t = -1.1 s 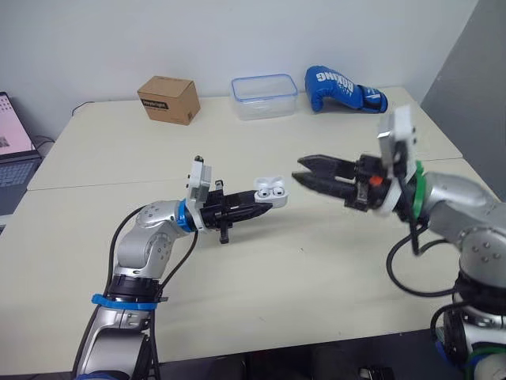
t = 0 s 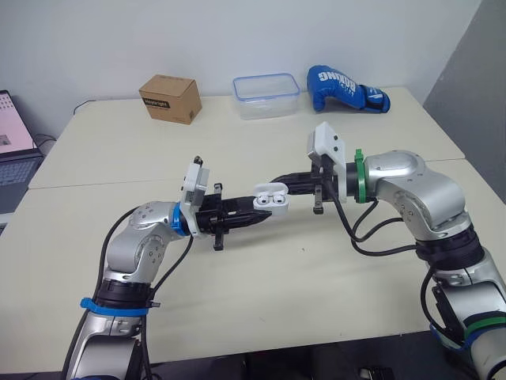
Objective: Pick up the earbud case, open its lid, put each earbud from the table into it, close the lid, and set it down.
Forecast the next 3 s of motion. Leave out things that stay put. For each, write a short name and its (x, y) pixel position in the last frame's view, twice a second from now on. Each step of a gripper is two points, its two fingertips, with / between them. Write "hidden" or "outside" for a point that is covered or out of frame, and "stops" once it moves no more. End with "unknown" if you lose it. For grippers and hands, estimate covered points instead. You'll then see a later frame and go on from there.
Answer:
white earbud case: (270, 199) (270, 204) (266, 200) (267, 204) (268, 208) (267, 210) (263, 211)
left gripper: (272, 213)/(267, 201) (272, 214)/(267, 202) (269, 206)/(264, 199) (272, 209)/(268, 204) (274, 211)/(271, 209) (266, 217)/(259, 214) (240, 226)/(222, 218)
right gripper: (270, 185)/(270, 182) (271, 190)/(272, 188) (299, 192)/(300, 189) (306, 196)/(307, 193) (313, 199)/(314, 197) (317, 205)/(318, 202) (316, 212)/(317, 210)

